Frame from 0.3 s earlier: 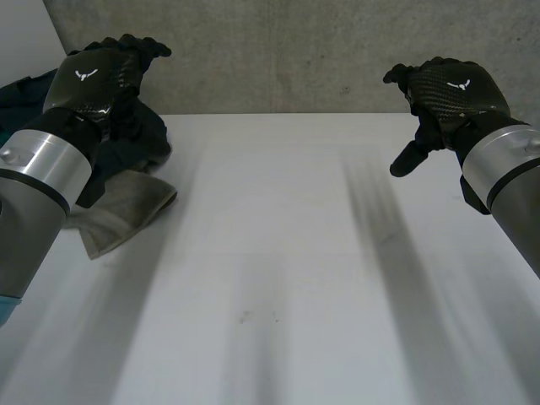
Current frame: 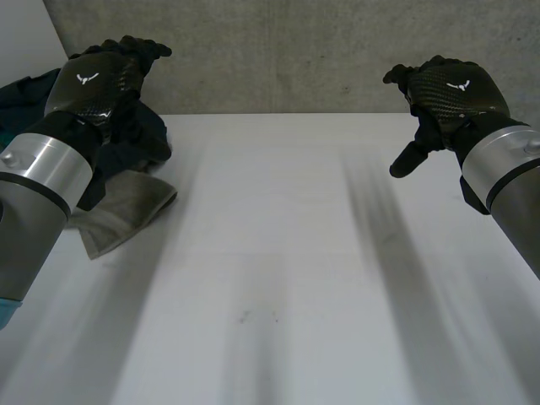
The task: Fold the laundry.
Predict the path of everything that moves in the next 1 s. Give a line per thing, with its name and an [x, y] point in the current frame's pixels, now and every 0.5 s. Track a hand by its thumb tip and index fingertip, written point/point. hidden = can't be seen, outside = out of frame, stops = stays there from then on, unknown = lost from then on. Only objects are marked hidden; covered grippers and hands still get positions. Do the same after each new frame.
dark navy garment: [83, 123] [83, 123] [86, 111]
left robot hand: [166, 154]/[170, 52] [94, 131]/[91, 75] [87, 105]/[87, 68]
right robot hand: [394, 172]/[385, 80] [391, 175]/[381, 84] [391, 181]/[380, 91]

